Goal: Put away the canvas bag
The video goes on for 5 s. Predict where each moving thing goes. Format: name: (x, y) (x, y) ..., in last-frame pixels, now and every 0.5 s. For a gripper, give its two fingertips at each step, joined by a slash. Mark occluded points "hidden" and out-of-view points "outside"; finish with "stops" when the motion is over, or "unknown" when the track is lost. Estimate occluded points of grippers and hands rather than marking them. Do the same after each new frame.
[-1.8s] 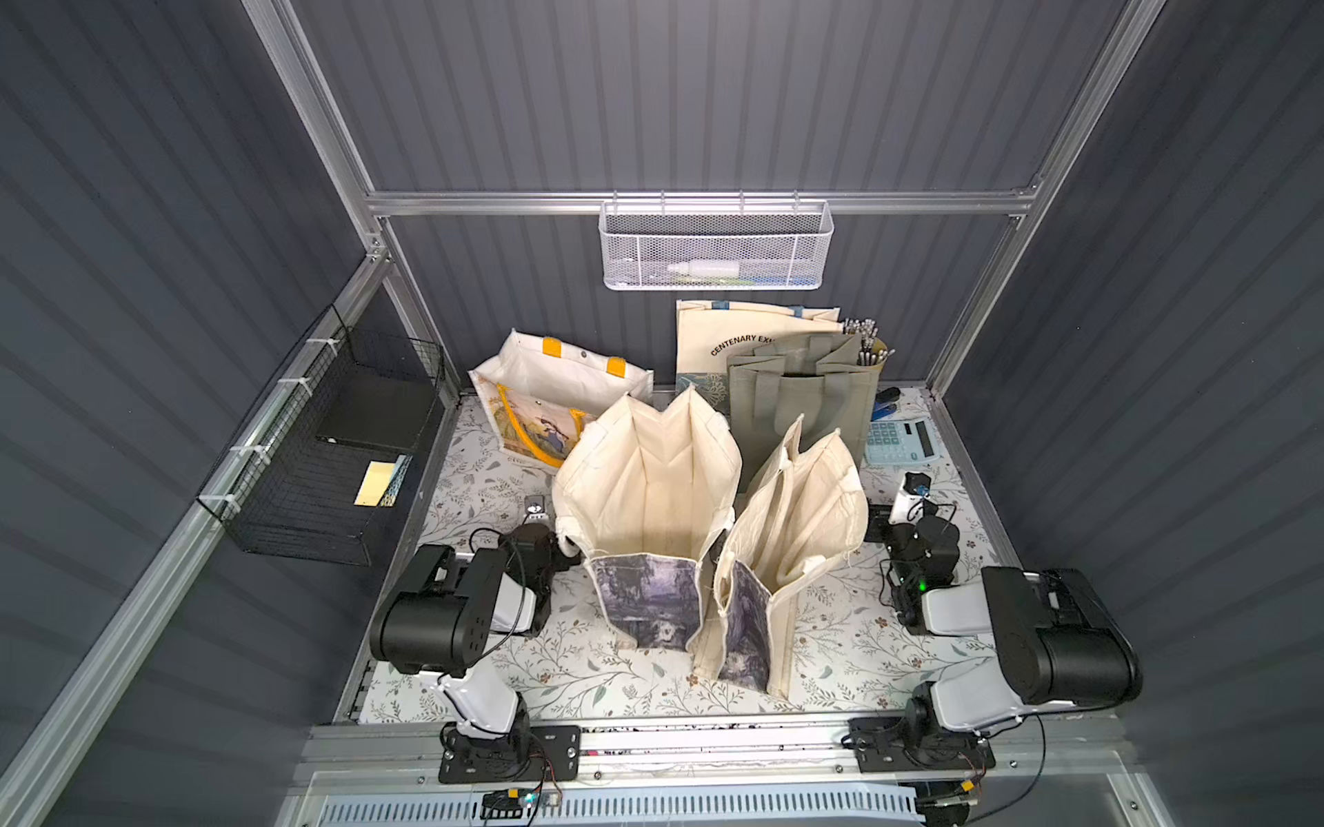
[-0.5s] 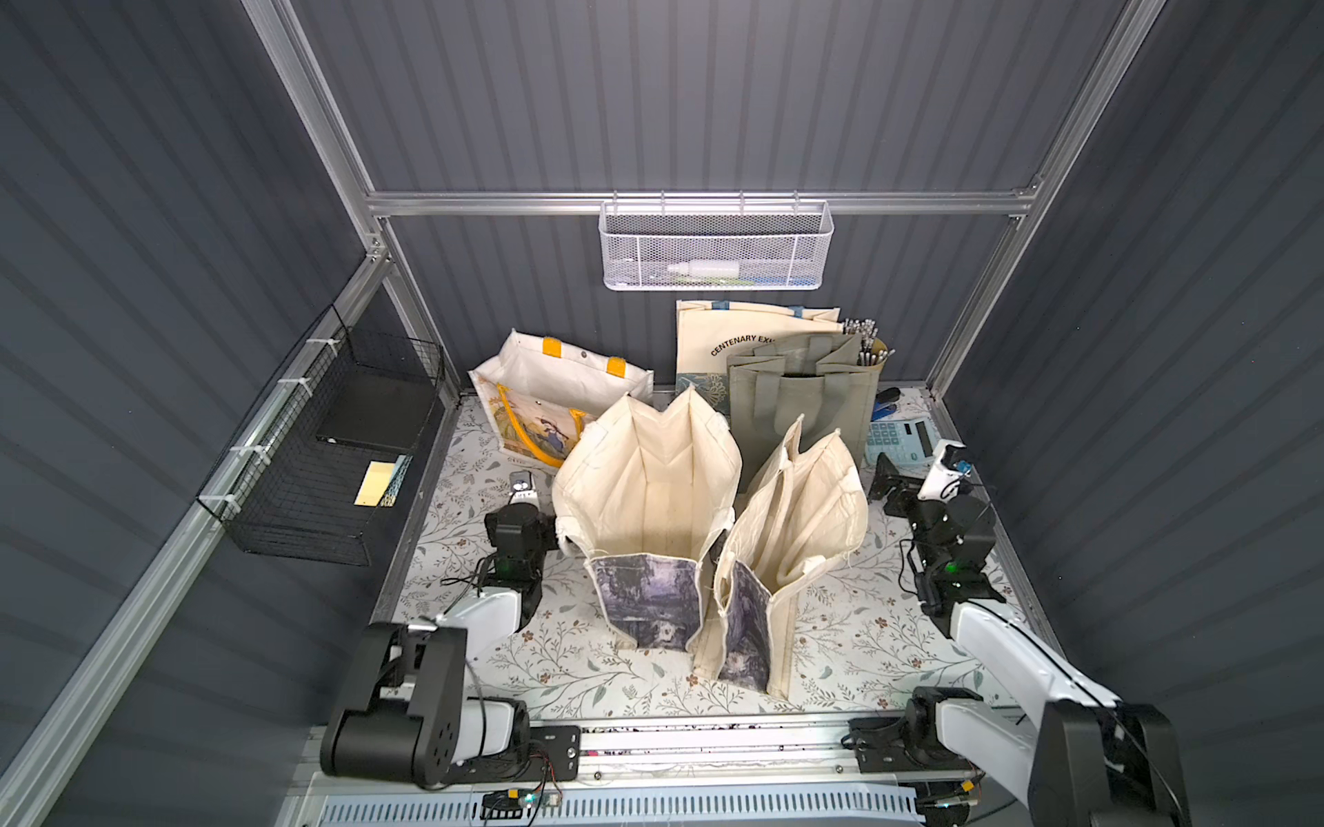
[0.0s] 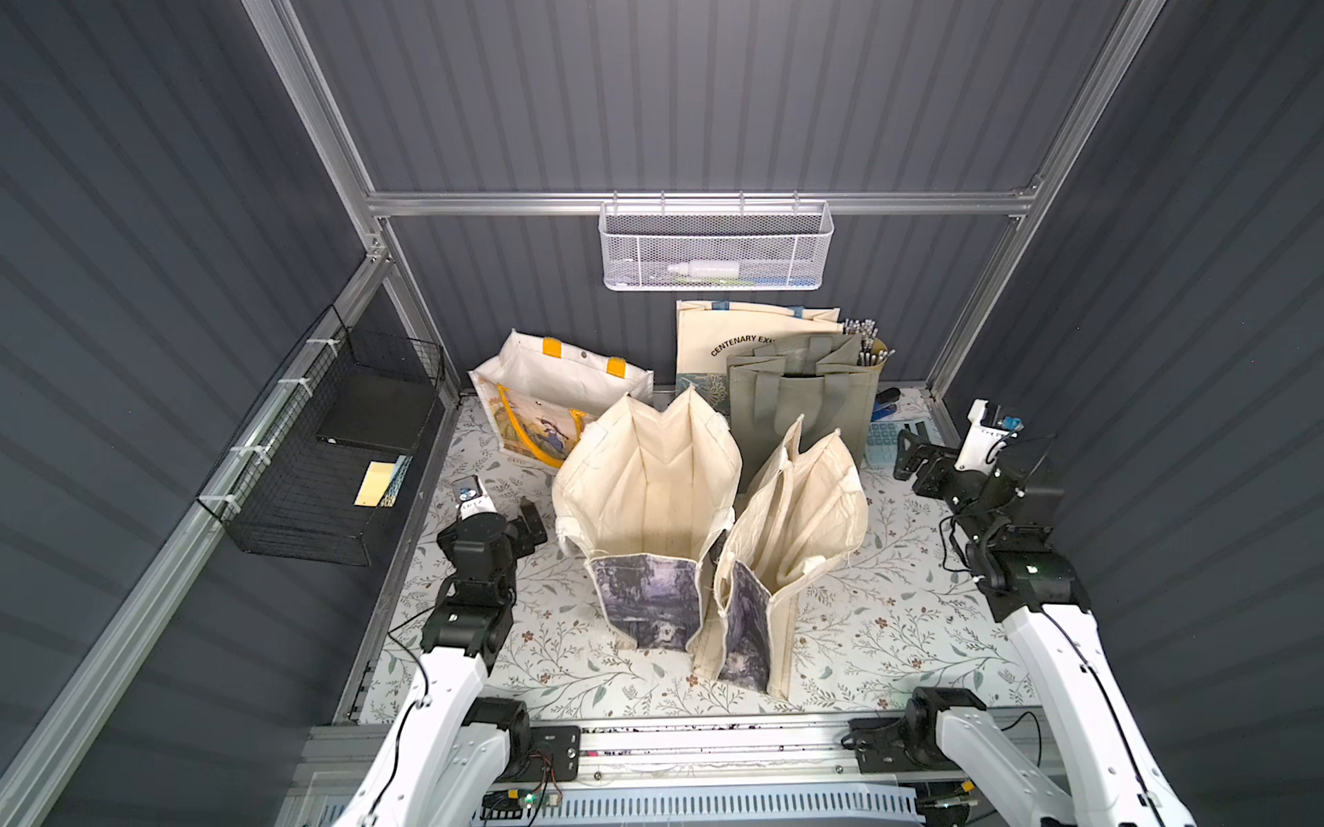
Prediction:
cream canvas bag with print: (782, 558) (782, 558) (782, 558) (782, 558) (782, 558) (782, 558) (783, 560) (791, 564) (806, 572) (819, 578) (832, 579)
robot's left gripper: (464, 520)/(522, 500) (461, 452)/(525, 443) (620, 405)/(659, 414) (787, 453)/(830, 494) (744, 469)/(782, 509) (749, 486)/(773, 512) (755, 493)/(769, 508) (789, 503)/(791, 505) (808, 495)/(826, 516) (804, 508)/(813, 518) (838, 517)/(838, 519)
robot's right gripper: (902, 433)/(958, 445) (861, 427)/(898, 436) (873, 452)/(907, 462) (863, 475)/(895, 483) (850, 495)/(874, 501) (849, 497)/(862, 500) (853, 502)/(858, 503) (856, 501)/(856, 502) (889, 525)/(889, 526) (899, 528)/(899, 528) (920, 548)/(920, 548)

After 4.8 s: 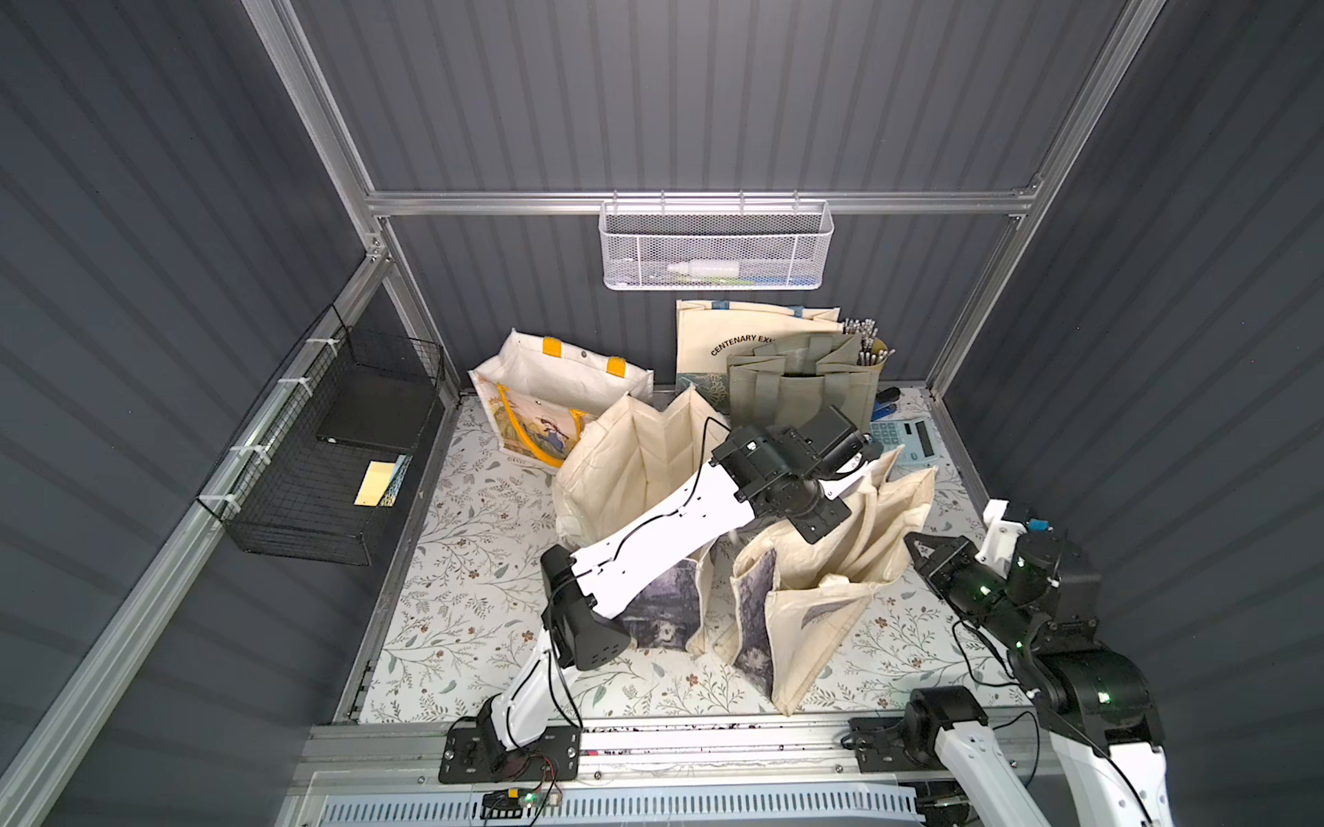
cream canvas bag with print: (825, 579) (842, 580) (858, 580) (872, 581) (879, 583) (882, 581) (885, 577) (896, 583) stops
robot's left gripper: (822, 512)/(823, 513) (860, 514)/(861, 515) (888, 523)/(888, 524) (921, 535)/(921, 536) (916, 513)/(932, 559) (861, 454)/(894, 521) (772, 498)/(819, 545) (767, 510)/(817, 551) (779, 517)/(824, 557) (795, 506)/(832, 552) (798, 515)/(832, 558)
robot's right gripper: (909, 536)/(909, 537) (914, 561)/(914, 562) (921, 543)/(921, 543) (947, 558)/(947, 559) (951, 563)/(951, 563) (962, 562)/(962, 563) (971, 551)/(972, 552) stops

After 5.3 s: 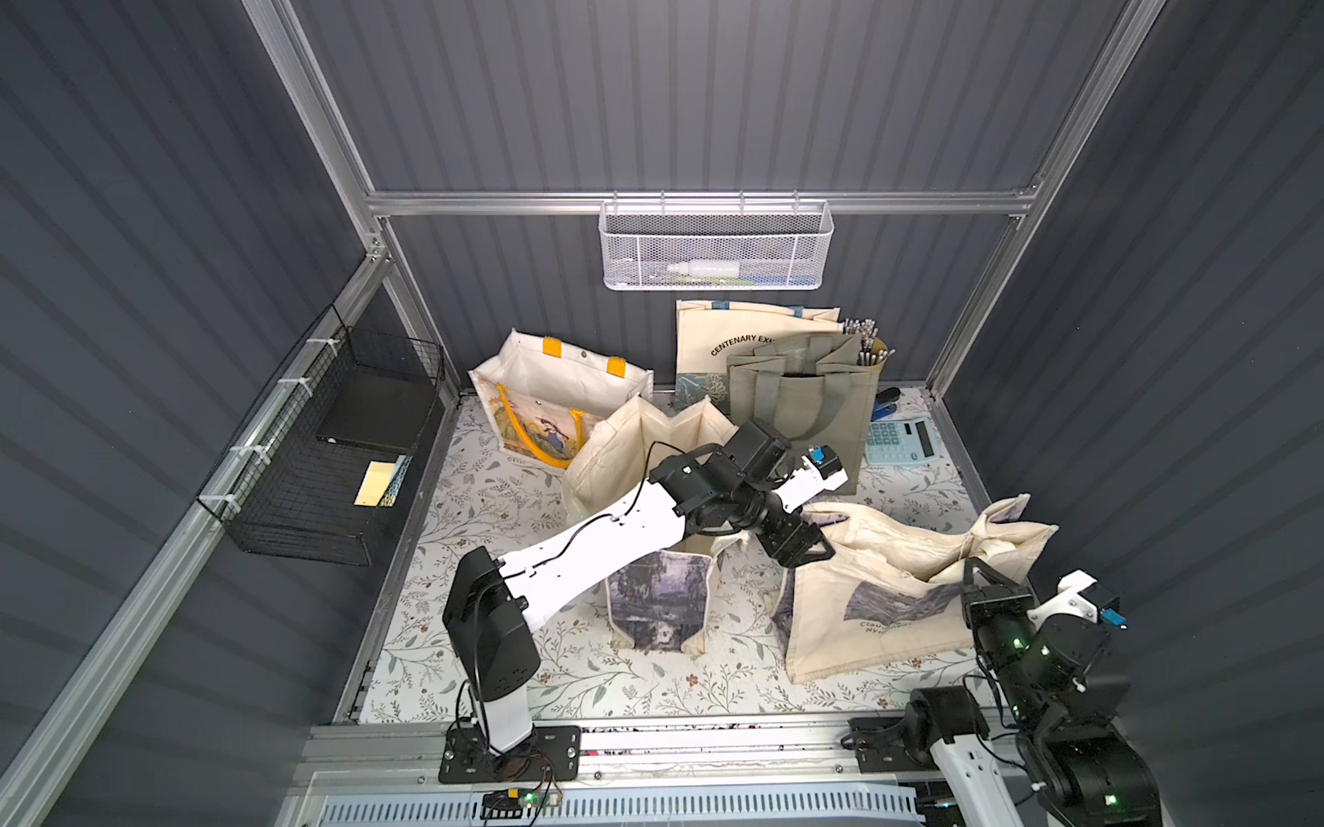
cream canvas bag with print: (898, 581) (890, 578) (881, 575) (873, 573) (860, 574) (854, 575) (855, 578) (861, 585) (869, 593) (862, 604) (854, 599)
robot's left gripper: (807, 522)/(830, 554) (828, 543)/(829, 546) (814, 525)/(816, 528) (797, 520)/(799, 523) (781, 522)/(783, 525) (780, 529)/(781, 533) (778, 532)/(779, 536) (791, 553)/(792, 558) (802, 572)/(801, 576) stops
robot's right gripper: (971, 559)/(971, 560) (964, 548)/(966, 554) (952, 486)/(986, 505) (932, 470)/(990, 465) (922, 532)/(987, 491) (926, 568)/(988, 528) (917, 576)/(971, 532) (883, 570)/(926, 517) (884, 558)/(928, 505) (885, 567)/(908, 532) (903, 559)/(903, 559)

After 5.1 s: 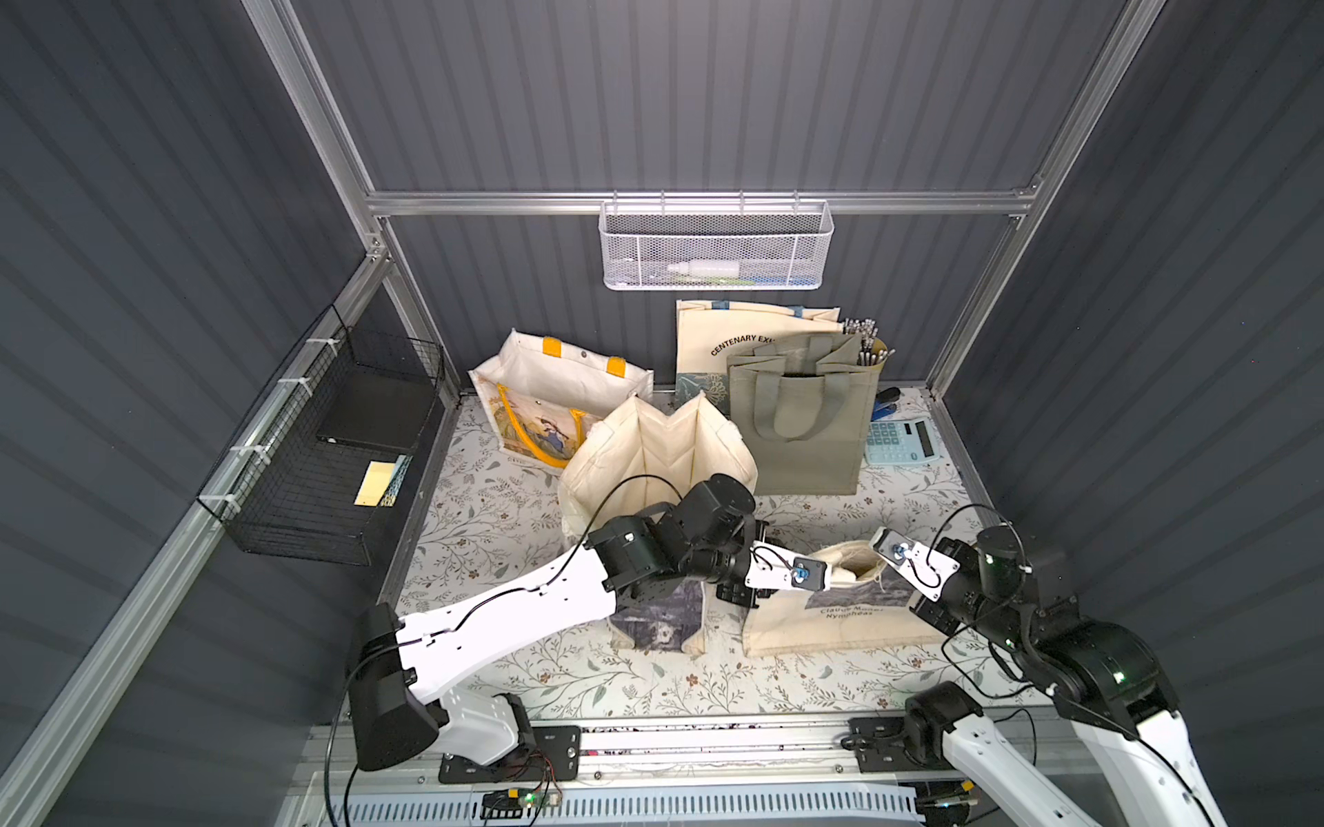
cream canvas bag with print: (852, 598) (848, 589) (847, 584) (845, 583) (843, 583) (840, 583) (838, 583) (835, 583) (833, 579) (830, 571) (844, 564)
robot's left gripper: (796, 559)/(794, 576) (807, 474)/(829, 544) (830, 473)/(873, 534) (833, 493)/(868, 556) (844, 503)/(867, 560) (857, 514)/(870, 552) (830, 515)/(852, 575) (836, 523)/(847, 557) (824, 516)/(836, 548) (821, 499)/(830, 532) (840, 494)/(841, 525)
robot's right gripper: (899, 559)/(900, 557) (884, 542)/(885, 541) (889, 540)/(890, 539) (891, 539)/(892, 538) (889, 545)/(890, 544) (883, 547)/(884, 546) (873, 542)/(874, 541) (872, 544)/(873, 543) (871, 525)/(898, 504) (871, 531)/(901, 508) (869, 541)/(898, 517)

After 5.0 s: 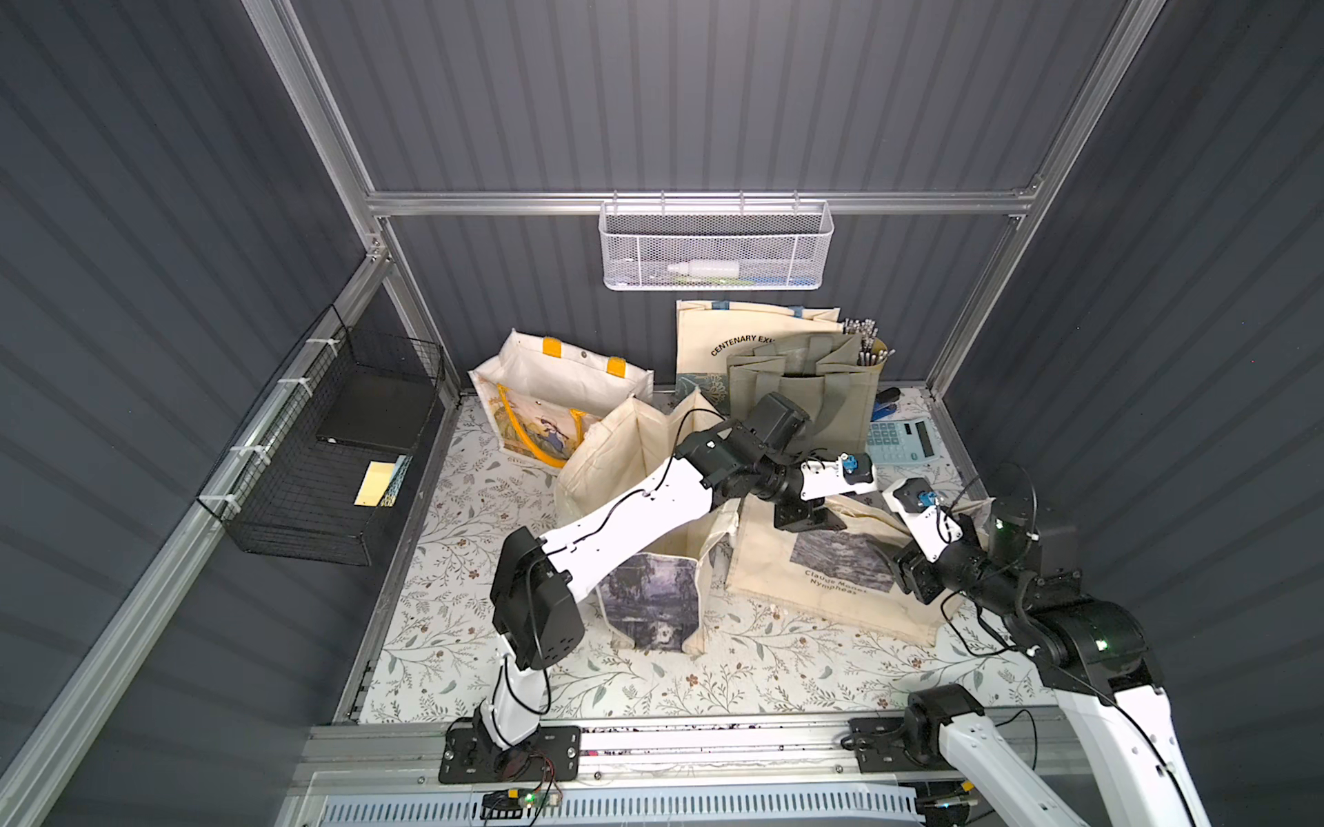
cream canvas bag with print: (844, 564) (846, 564) (844, 566) (841, 559) (833, 539) (826, 532) (827, 533) (827, 529) (825, 527) stops
robot's left gripper: (840, 494)/(841, 525) (837, 496)/(834, 527) (836, 507)/(827, 538) (832, 481)/(823, 511) (820, 440)/(816, 476) (822, 426)/(820, 470) (833, 448)/(831, 473) (822, 462)/(822, 466) (804, 453)/(803, 457) (798, 451)/(798, 455) (786, 446)/(786, 450)
robot's right gripper: (869, 541)/(898, 517) (864, 529)/(893, 504) (858, 536)/(885, 511) (852, 521)/(868, 506) (835, 493)/(836, 493) (826, 481)/(827, 480) (835, 483)/(836, 482) (867, 479)/(893, 463) (892, 507)/(934, 487) (884, 516)/(929, 495) (892, 512)/(936, 497)

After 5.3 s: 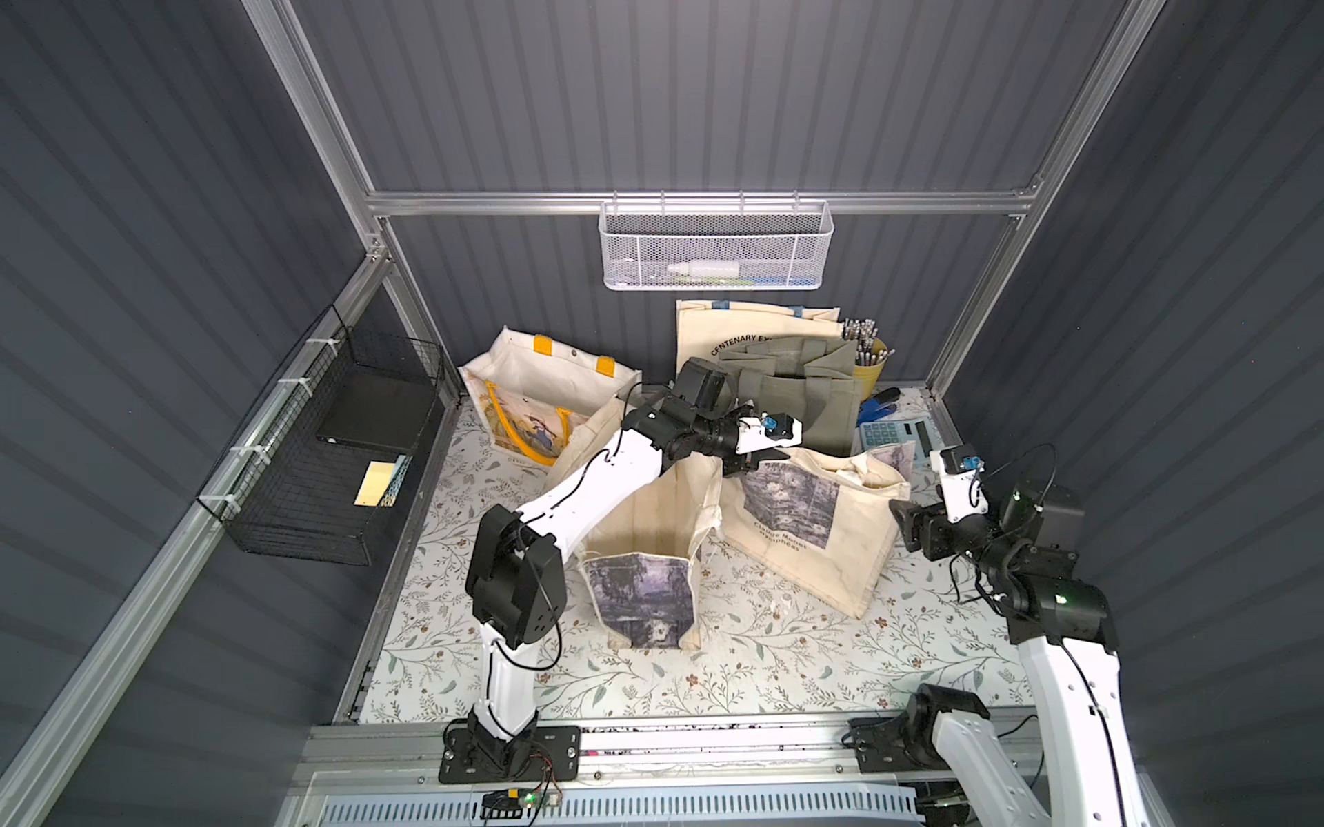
robot's left gripper: (785, 449)/(784, 453) (783, 452)/(783, 456) (787, 459)/(786, 463) (787, 465)/(787, 469) (800, 475)/(799, 480) (837, 449)/(831, 489) (874, 455)/(868, 504) (890, 464)/(892, 512) (897, 443)/(903, 493) (883, 439)/(892, 486) (872, 443)/(882, 486)
robot's right gripper: (893, 503)/(937, 491) (893, 490)/(940, 479) (885, 485)/(925, 471) (883, 481)/(912, 468) (898, 493)/(905, 489) (895, 500)/(897, 499) (899, 502)/(900, 501) stops

